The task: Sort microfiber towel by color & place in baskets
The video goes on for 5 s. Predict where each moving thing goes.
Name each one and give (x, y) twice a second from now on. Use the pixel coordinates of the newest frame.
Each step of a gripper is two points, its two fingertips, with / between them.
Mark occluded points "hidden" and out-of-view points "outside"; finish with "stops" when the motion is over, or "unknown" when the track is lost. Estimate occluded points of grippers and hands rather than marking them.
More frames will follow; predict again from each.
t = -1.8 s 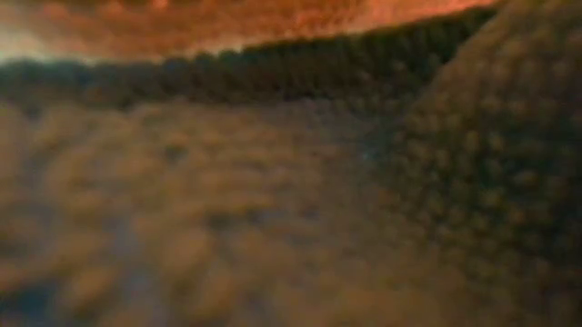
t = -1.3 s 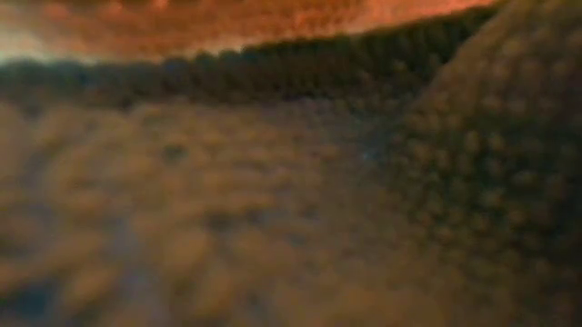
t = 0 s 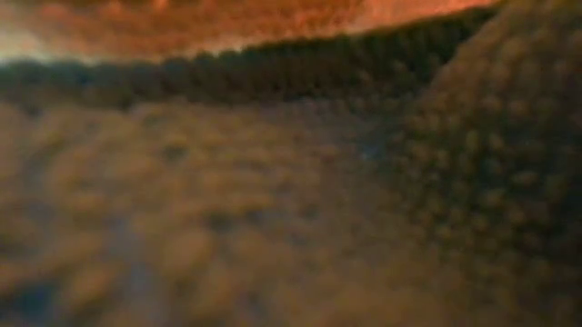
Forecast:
robot's right gripper: (494, 99)/(467, 109) (492, 82)/(466, 95) outside outside (330, 17)/(297, 33) (295, 189)/(278, 179) (315, 127)/(314, 127) (417, 5)/(417, 5) (494, 45)/(494, 45) (545, 135)/(545, 135) (555, 176)/(553, 176)

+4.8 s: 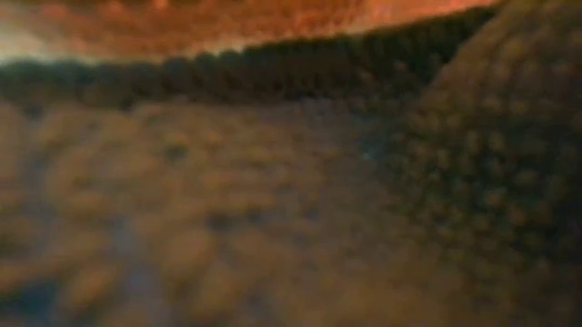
robot's left gripper: (156, 96)/(141, 77) (156, 96)/(141, 77) (156, 97)/(141, 77) (156, 97)/(141, 77) (156, 96)/(141, 77) (156, 96)/(141, 77) (157, 94)/(144, 74) (160, 82)/(151, 57) (161, 67)/(155, 39) (164, 46)/(150, 13) (185, 24)/outside
robot's right gripper: (559, 168)/(558, 169) (564, 182)/(544, 183) (572, 158)/(529, 163) (528, 96)/(490, 111) (498, 65)/(459, 84) outside/(447, 26) outside outside/(442, 36) outside/(429, 60) (527, 13)/(393, 68) (530, 89)/(409, 125)

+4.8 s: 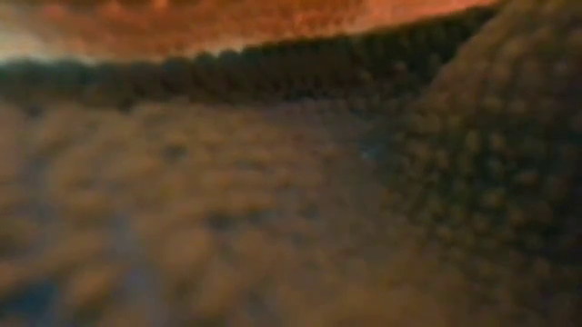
yellow microfiber towel: (227, 20) (229, 20) (221, 11) (368, 43) hidden hidden hidden hidden hidden hidden hidden
blue microfiber towel: (300, 185) (300, 185) (296, 176) (306, 210) (295, 175) (291, 163) stops
robot's left gripper: (175, 37)/(159, 1) (213, 8)/outside (251, 17)/outside (271, 36)/outside (311, 32)/outside (326, 37)/(323, 3) (326, 37)/(324, 3) (326, 37)/(323, 2) (323, 49)/(320, 16) (323, 51)/(320, 17) (320, 62)/(318, 31)
robot's right gripper: (541, 71)/(402, 116) (490, 104)/(435, 119) (436, 84)/(435, 84) (410, 9)/(410, 9) outside (439, 1)/(439, 1) (447, 42)/(447, 42) (437, 81)/(437, 81) (437, 124)/(437, 124) (446, 162)/(446, 162) (447, 171)/(447, 168)

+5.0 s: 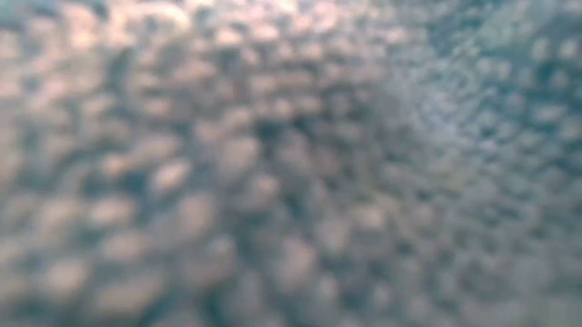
robot's left gripper: (320, 62)/(318, 31) (320, 62)/(319, 31) (317, 72)/(315, 43) (286, 125)/(280, 102) (267, 182)/(258, 172) (280, 231)/(277, 233) (310, 87)/(310, 86) (309, 27)/(309, 25) (312, 23)/(312, 21) (311, 23)/(311, 21) (300, 43)/(300, 35)
robot's right gripper: (447, 171)/(447, 168) (447, 168)/(447, 163) (442, 133)/(443, 135) (439, 66)/(428, 82) (455, 45)/(435, 65) (466, 34)/(442, 57) (471, 21)/(443, 47) outside/(424, 21) (405, 38)/(366, 56) (361, 84)/(340, 89) (358, 54)/(357, 54)

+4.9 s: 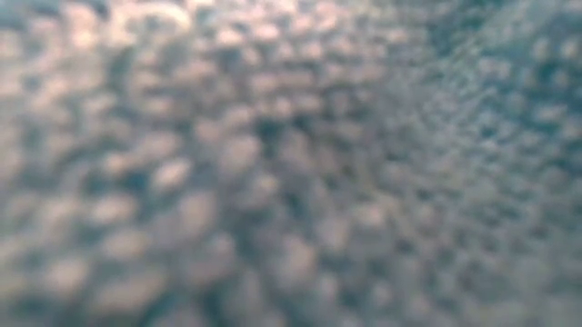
robot's left gripper: (302, 41)/(302, 35) (295, 50)/(298, 32) (298, 73)/(301, 58) (310, 118)/(314, 110) (309, 119)/(312, 111) (308, 120)/(311, 113) (299, 129)/(300, 126) (282, 138)/(279, 137) (268, 141)/(264, 142) (263, 144)/(261, 144) (254, 147)/(249, 148)
robot's right gripper: (355, 68)/(355, 68) (371, 24)/(371, 24) (394, 60)/(394, 60) (426, 96)/(426, 96) (430, 158)/(430, 158) (432, 200)/(432, 200) (434, 207)/(434, 207) (437, 205)/(437, 202) (437, 161)/(439, 159) (430, 147)/(433, 148) (438, 198)/(439, 198)

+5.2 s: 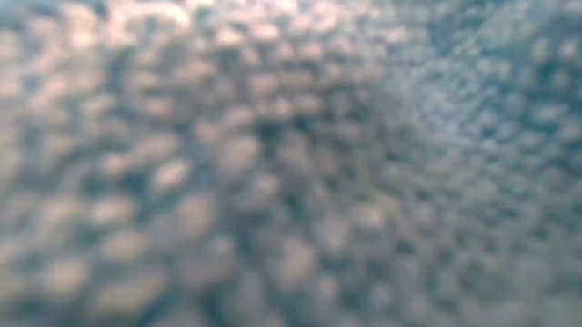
robot's left gripper: (265, 142)/(264, 140) (281, 137)/(285, 131) (215, 169)/(204, 167) (97, 131)/(74, 129) (46, 153)/(13, 165) (40, 185)/(35, 187) (91, 114)/(91, 114) (197, 7)/(197, 7) outside outside outside
robot's right gripper: (441, 208)/(442, 208) (444, 182)/(445, 182) (441, 138)/(442, 143) (441, 130)/(440, 135) (445, 129)/(441, 134) (448, 129)/(445, 135) (449, 128)/(445, 135) (414, 51)/(397, 69) (350, 12)/(336, 28) (296, 10)/(287, 29) outside/(258, 22)

